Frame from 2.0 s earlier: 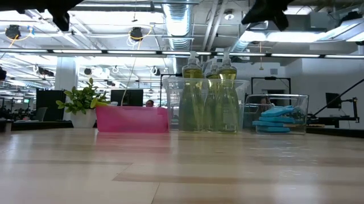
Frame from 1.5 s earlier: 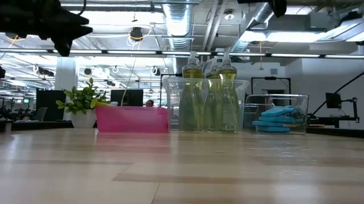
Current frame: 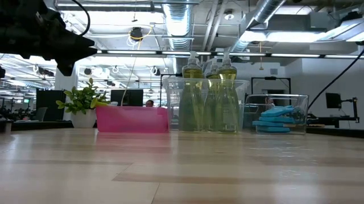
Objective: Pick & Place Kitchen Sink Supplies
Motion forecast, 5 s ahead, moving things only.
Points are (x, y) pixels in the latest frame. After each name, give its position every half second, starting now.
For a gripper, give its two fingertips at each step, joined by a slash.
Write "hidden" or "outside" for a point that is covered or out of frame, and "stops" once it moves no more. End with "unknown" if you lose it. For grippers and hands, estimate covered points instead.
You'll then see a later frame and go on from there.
clear bin with blue sponges: (276, 114) (276, 114) (276, 114) (276, 114) (276, 114) (276, 114) (276, 114) (277, 114) (283, 114) (286, 114) (287, 114)
left gripper: (97, 51)/(94, 42) (97, 51)/(94, 42) (97, 53)/(95, 44) (99, 60)/(97, 52) (102, 60)/(101, 52) (104, 49)/(102, 40) (104, 47)/(102, 39) (104, 47)/(102, 39) (104, 48)/(102, 40) (105, 53)/(103, 45) (106, 56)/(104, 48)
right gripper: outside outside outside outside (266, 20)/(269, 19) (281, 17)/(284, 15) (276, 49)/(278, 47) (270, 77)/(271, 75) (278, 78)/(279, 75) (290, 75)/(291, 73) (296, 93)/(297, 93)

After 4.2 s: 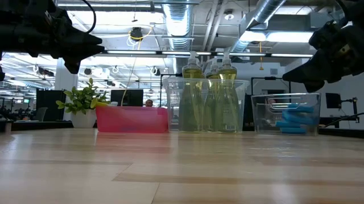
left gripper: (105, 49)/(102, 41) (106, 56)/(104, 48) (106, 56)/(104, 48) (106, 56)/(104, 48) (106, 56)/(104, 48) (104, 66)/(102, 60) stops
right gripper: (282, 78)/(283, 76) (295, 73)/(297, 70) (295, 100)/(297, 101) (292, 90)/(294, 91) (286, 75)/(288, 76) (289, 81)/(291, 83) (292, 86)/(293, 88) (298, 86)/(304, 80) (301, 72)/(310, 61) (301, 48)/(310, 41) (301, 35)/(308, 29)

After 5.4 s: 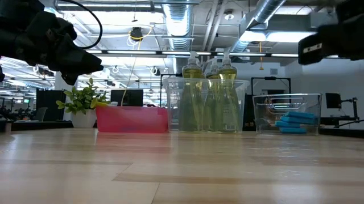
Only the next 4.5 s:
right gripper: (300, 60)/(300, 45) (300, 65)/(299, 49) (299, 70)/(298, 53) (299, 74)/(297, 57) stops

